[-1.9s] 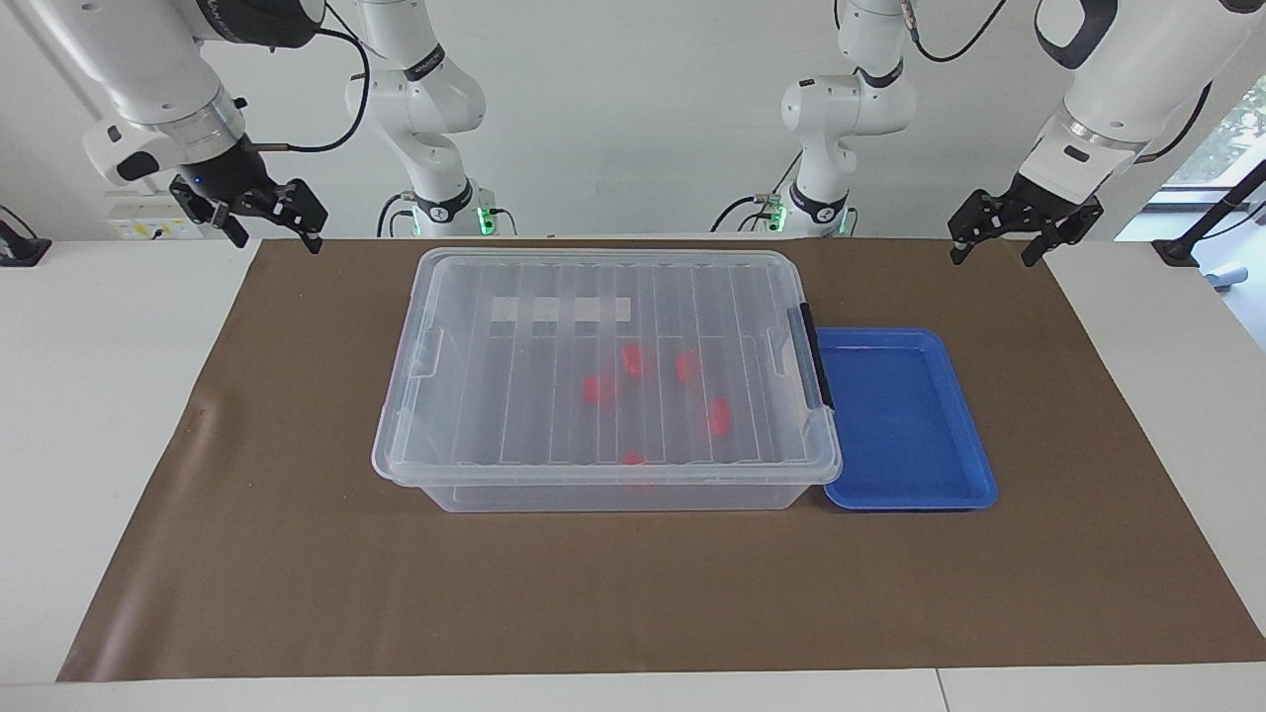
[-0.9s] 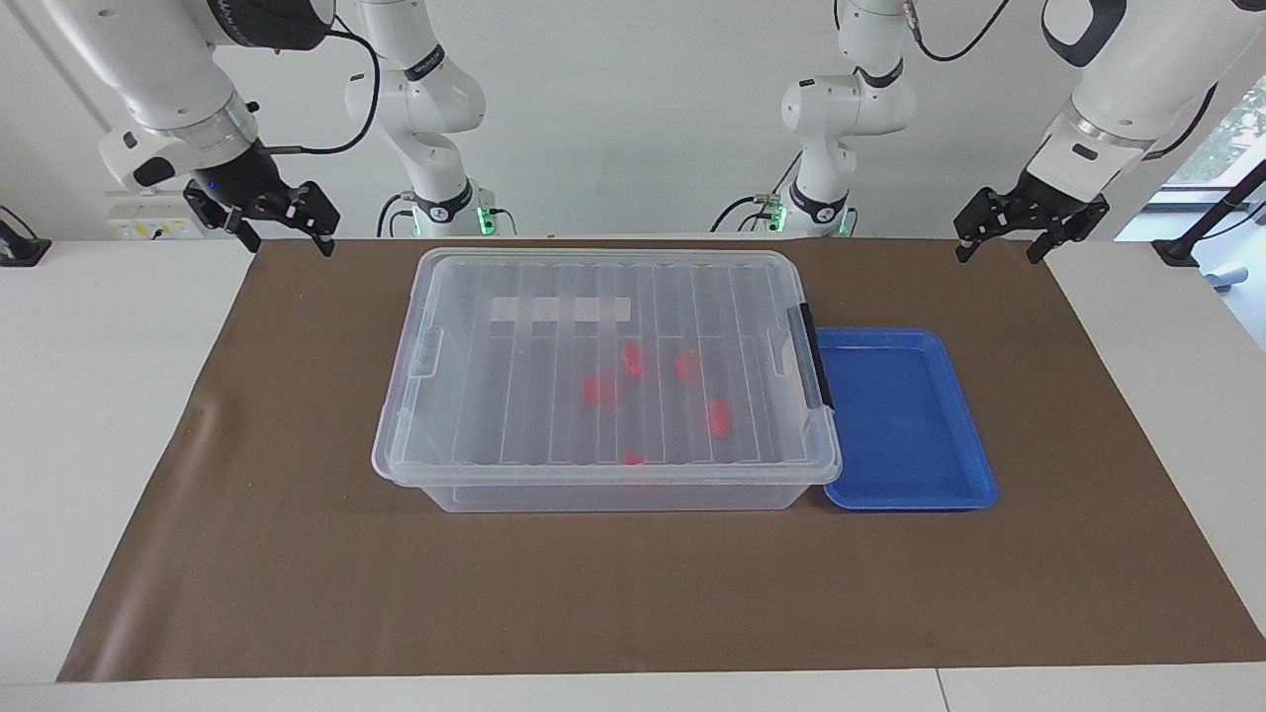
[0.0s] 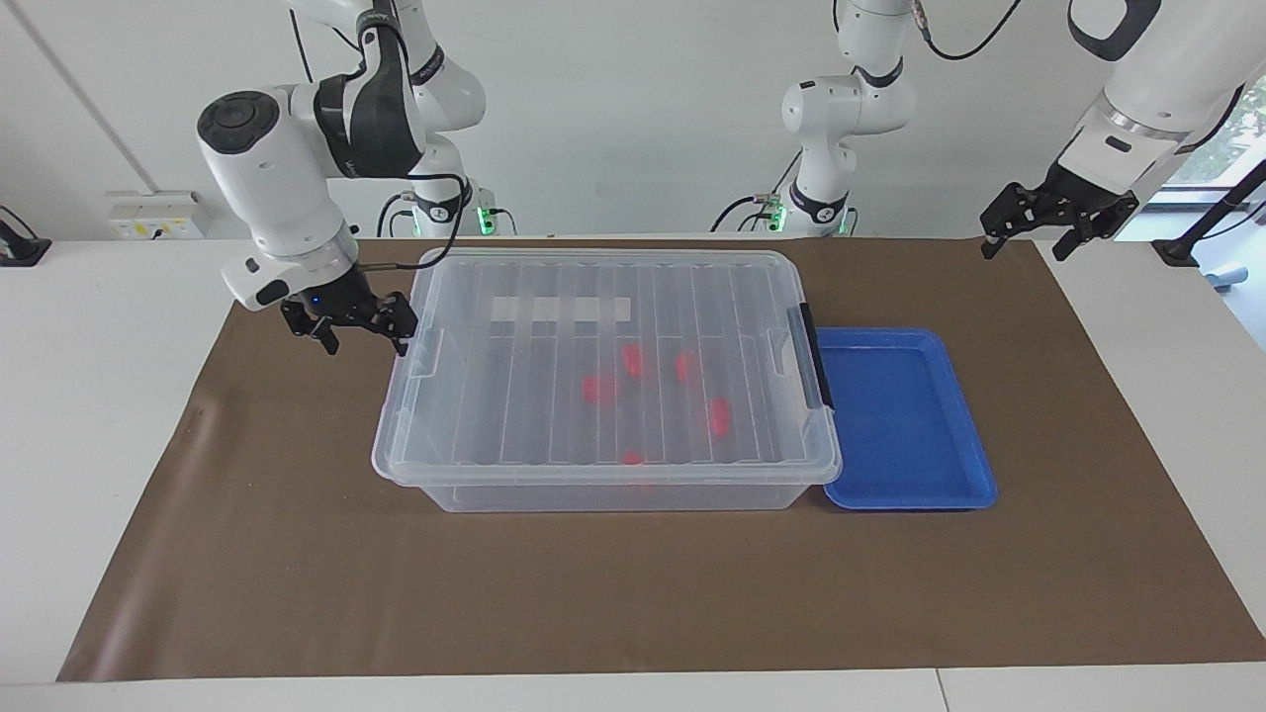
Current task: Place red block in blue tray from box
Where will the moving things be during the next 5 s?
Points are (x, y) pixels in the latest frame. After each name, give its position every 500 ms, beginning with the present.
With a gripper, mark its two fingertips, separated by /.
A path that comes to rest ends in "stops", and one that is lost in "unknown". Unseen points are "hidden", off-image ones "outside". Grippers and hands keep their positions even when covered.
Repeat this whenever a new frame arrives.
clear plastic lid: (607, 358) (607, 358) (602, 358) (575, 358) (521, 357) (476, 356) (458, 356) (442, 356) stops
robot's left gripper: (995, 251)/(1062, 252) (989, 252)/(1057, 253) (987, 252)/(1054, 253) (985, 253)/(1052, 254) (984, 253)/(1052, 255) (981, 253)/(1048, 255) (960, 258)/(1029, 263) (879, 277)/(948, 284) (774, 306)/(837, 313) (717, 362)/(772, 368) (703, 390)/(754, 394)
robot's right gripper: (337, 348)/(401, 350) (345, 371)/(407, 373) (343, 373)/(405, 375) (306, 376)/(367, 378) (255, 374)/(317, 374) (218, 370)/(282, 367) (197, 366)/(261, 362) (188, 363)/(252, 360) (189, 358)/(255, 355) (215, 318)/(285, 317) (234, 282)/(304, 282)

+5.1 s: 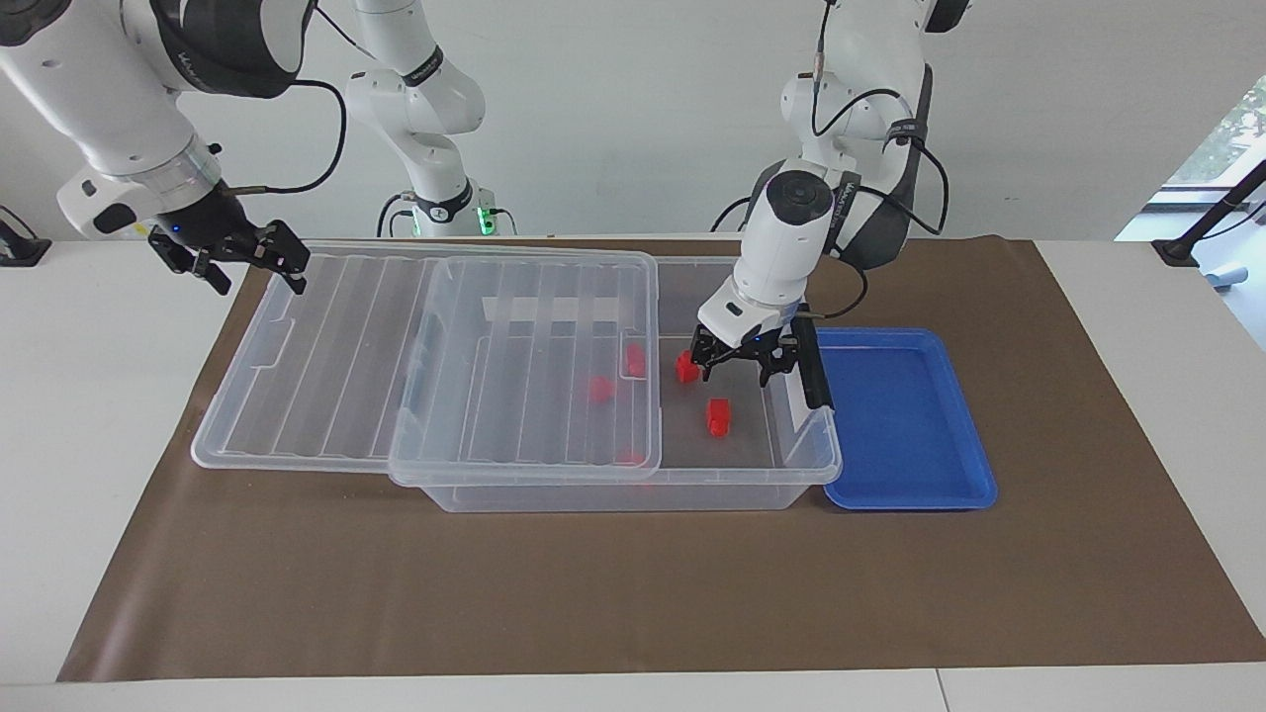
clear plastic lid: (439, 356) (439, 356) (439, 356) (439, 356) (439, 356) (439, 356) (439, 356) (444, 356) (479, 356) (526, 357) (580, 358)
red block: (718, 417) (718, 417) (721, 412) (732, 395) (767, 345) (872, 346) (911, 365) (905, 413) (899, 428) stops
robot's left gripper: (700, 395)/(750, 400) (697, 411)/(745, 413) (708, 416)/(729, 416) (714, 406)/(734, 405) (749, 344)/(771, 342) (856, 343)/(877, 338) (902, 372)/(924, 371) (896, 411)/(917, 412) (884, 422)/(911, 424) (885, 411)/(942, 413) (919, 351)/(983, 351)
robot's right gripper: (236, 283)/(305, 282) (241, 279)/(313, 279) (241, 279)/(313, 279) (248, 287)/(294, 288) (225, 309)/(226, 309) (205, 341)/(205, 341) (221, 353)/(221, 353) (235, 356)/(236, 356) (264, 362)/(265, 362) (310, 367)/(310, 367) (366, 368)/(367, 368)

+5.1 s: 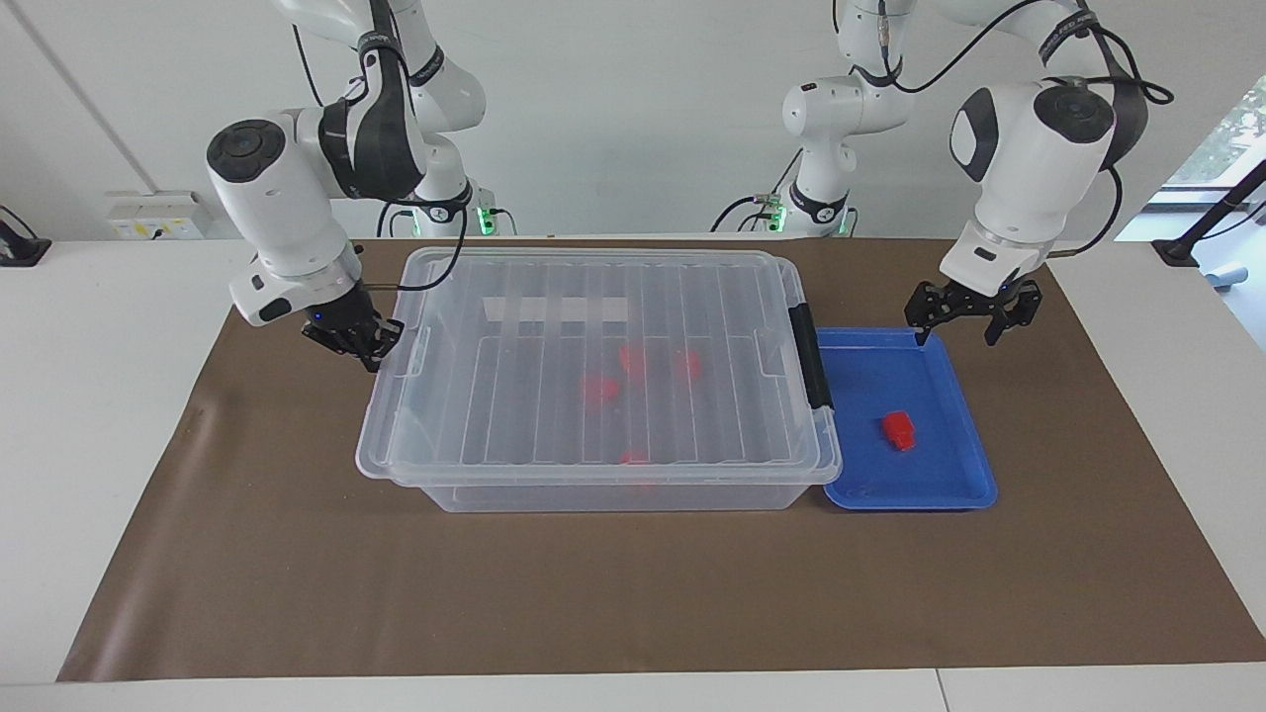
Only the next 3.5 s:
robot's left gripper: (926, 340)/(992, 338) (931, 324)/(998, 323) (937, 308)/(1006, 307) (954, 277)/(1023, 275) (970, 255)/(1038, 254) stops
robot's right gripper: (375, 367)/(376, 367) (382, 367)/(383, 367) (385, 367)/(385, 367) (380, 362)/(381, 362) (326, 296)/(327, 296) (249, 272)/(300, 277) (229, 266)/(298, 273) (231, 268)/(301, 274)

